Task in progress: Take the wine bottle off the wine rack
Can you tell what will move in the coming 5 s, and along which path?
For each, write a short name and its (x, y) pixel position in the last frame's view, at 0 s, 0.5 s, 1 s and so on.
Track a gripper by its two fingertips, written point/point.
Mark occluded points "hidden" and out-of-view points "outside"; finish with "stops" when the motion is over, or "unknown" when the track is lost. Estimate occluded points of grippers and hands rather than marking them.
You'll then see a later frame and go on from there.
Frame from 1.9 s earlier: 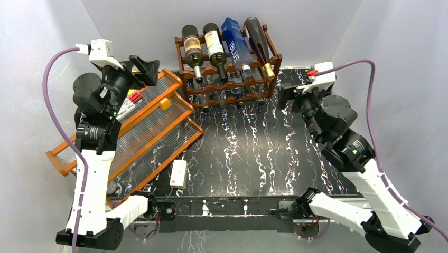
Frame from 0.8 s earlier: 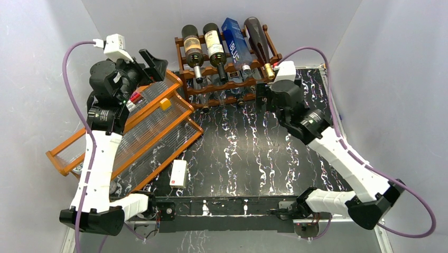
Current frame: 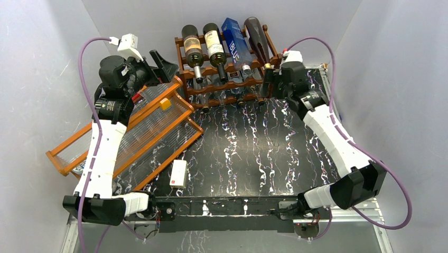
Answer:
robot's left gripper: (158, 68)/(177, 65) (164, 70)/(182, 68) (172, 73)/(189, 72) (178, 75)/(194, 75) stops
robot's right gripper: (264, 88)/(285, 89) (277, 67)/(295, 72) (266, 64)/(281, 67) (261, 66)/(273, 70) (259, 66)/(267, 71) (259, 66)/(265, 71) (260, 65)/(263, 69) (258, 64)/(261, 68) (257, 63)/(261, 68) stops

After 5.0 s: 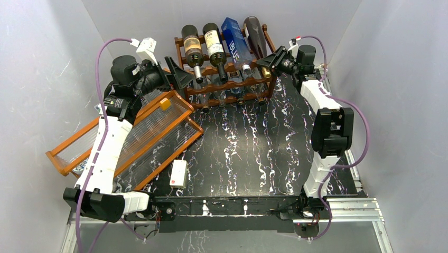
dark red wine bottle with gold cap: (258, 43) (258, 45) (259, 46) (259, 47) (260, 48) (258, 47) (259, 44) (270, 45) (284, 53) (293, 71) (293, 94)
robot's right gripper: (256, 62)/(258, 66) (257, 64)/(259, 67) (258, 66)/(261, 69) (259, 66)/(261, 69) (259, 65)/(261, 69) (258, 65)/(261, 69) (259, 62)/(262, 66) (270, 61)/(273, 66) (282, 71)/(286, 76) (289, 92)/(293, 97) (287, 113)/(292, 119)

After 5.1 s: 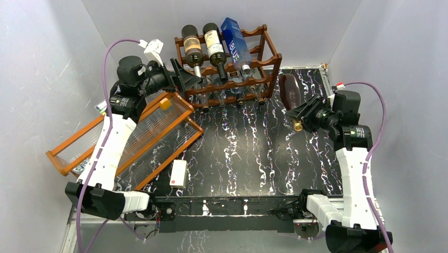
dark red wine bottle with gold cap: (292, 99) (277, 115) (258, 132) (246, 141) (241, 142) (237, 139) (228, 142) (224, 144) (223, 145) (256, 132) (296, 117)
robot's left gripper: (186, 78)/(200, 78) (195, 85)/(208, 87) (233, 124)/(240, 142) (248, 130)/(249, 153) (255, 137)/(254, 150) (250, 131)/(252, 143) (240, 126)/(247, 135) (240, 127)/(247, 135) (240, 118)/(253, 134) (233, 107)/(248, 125) (224, 107)/(241, 123)
robot's right gripper: (287, 112)/(292, 117) (277, 128)/(282, 133) (259, 144)/(266, 147) (253, 148)/(259, 150) (251, 148)/(257, 150) (248, 124)/(262, 124) (254, 117)/(269, 120) (244, 120)/(253, 123) (248, 120)/(252, 122) (283, 105)/(291, 107) (318, 88)/(326, 90)

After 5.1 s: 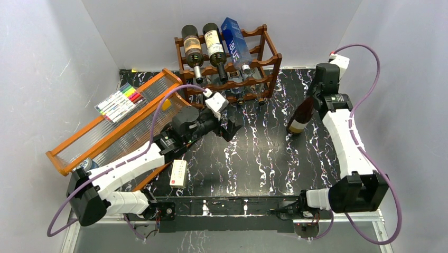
dark red wine bottle with gold cap: (303, 114) (321, 112) (331, 114) (332, 112) (333, 110) stops
robot's left gripper: (227, 108)/(243, 124) (221, 108)/(238, 124) (221, 108)/(238, 123) (221, 108)/(238, 124) (217, 107)/(235, 123) (218, 103)/(236, 119) (213, 95)/(231, 110) (214, 97)/(231, 113) (215, 98)/(232, 114) stops
robot's right gripper: (315, 89)/(322, 92) (334, 86)/(341, 89) (349, 88)/(356, 91) (346, 79)/(358, 86) (348, 56)/(365, 66) (261, 89)/(276, 91) (245, 77)/(262, 78) (239, 55)/(256, 59) (234, 51)/(250, 55) (233, 53)/(247, 57) (233, 52)/(245, 57)

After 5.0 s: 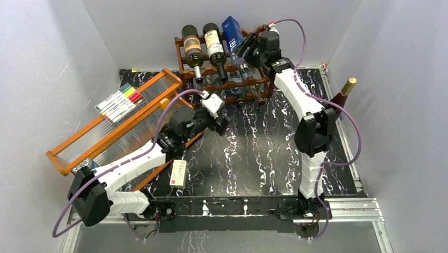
blue square bottle: (237, 43) (239, 44) (243, 47) (256, 42) (287, 47) (268, 90) (254, 126) (241, 147) (235, 151) (236, 151) (225, 145)
robot's left gripper: (217, 101)/(234, 117) (217, 101)/(234, 118) (218, 102)/(234, 118) (220, 104)/(236, 120) (222, 107)/(238, 123) (220, 103)/(236, 121) (235, 112)/(243, 136) (245, 132)/(247, 154) (246, 142)/(247, 158) (242, 138)/(245, 152) (234, 127)/(241, 139)
robot's right gripper: (235, 51)/(246, 58) (242, 48)/(248, 57) (246, 48)/(250, 58) (262, 45)/(264, 56) (294, 57)/(296, 68) (279, 95)/(283, 105) (254, 132)/(264, 138) (245, 144)/(256, 147) (243, 146)/(253, 148) (242, 132)/(255, 135) (247, 119)/(261, 121)

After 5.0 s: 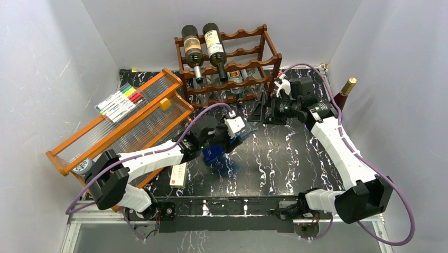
blue square bottle: (225, 145) (224, 145) (228, 143) (258, 128) (286, 117) (303, 117) (311, 115) stops
robot's left gripper: (236, 129)/(242, 141) (234, 127)/(241, 138) (233, 126)/(241, 138) (233, 122)/(244, 138) (232, 116)/(245, 134) (230, 113)/(243, 131) (229, 111)/(243, 130) stops
robot's right gripper: (248, 119)/(263, 121) (238, 125)/(251, 125) (235, 129)/(247, 128) (237, 126)/(248, 125) (260, 111)/(275, 110) (290, 103)/(306, 104) (308, 102)/(324, 107) (314, 98)/(329, 104) (316, 98)/(331, 103) (314, 97)/(332, 103) (318, 81)/(341, 89)

